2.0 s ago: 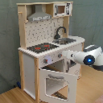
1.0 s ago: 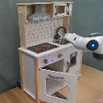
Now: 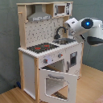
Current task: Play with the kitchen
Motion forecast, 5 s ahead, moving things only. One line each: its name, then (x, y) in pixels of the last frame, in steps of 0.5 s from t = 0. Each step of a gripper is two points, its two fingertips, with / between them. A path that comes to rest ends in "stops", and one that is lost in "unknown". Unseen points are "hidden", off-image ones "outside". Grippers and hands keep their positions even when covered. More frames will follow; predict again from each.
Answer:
small steel pot: (63, 42) (63, 42) (63, 42) (63, 42) (63, 42) (63, 42) (63, 42) (63, 42) (63, 42) (63, 42) (63, 39)
gripper: (68, 29)/(73, 37) (66, 28)/(71, 36) (64, 27)/(68, 35) (63, 29)/(66, 36) (61, 31)/(64, 37) (65, 33)/(67, 38) (68, 35)/(69, 40) (66, 38)/(67, 43) (64, 41)/(65, 45) (63, 43)/(64, 45) (64, 41)/(64, 41)

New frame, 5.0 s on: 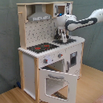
small steel pot: (63, 39) (62, 36) (58, 35) (54, 36) (51, 38) (48, 39) (46, 40) (43, 41) (41, 42) (39, 44) (38, 45)
gripper: (64, 41)/(64, 41) (64, 38)/(64, 38) (61, 38)/(61, 38) (57, 40)/(57, 40) (54, 41)/(54, 41) (51, 42)/(51, 42) (49, 43)/(49, 43) (46, 43)/(46, 43) (45, 44)/(45, 44) (43, 46)/(43, 46) (41, 47)/(41, 47)

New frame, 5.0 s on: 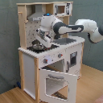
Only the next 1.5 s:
gripper: (41, 47)/(41, 47) (39, 44)/(42, 47) (38, 41)/(43, 46) (42, 35)/(47, 40)

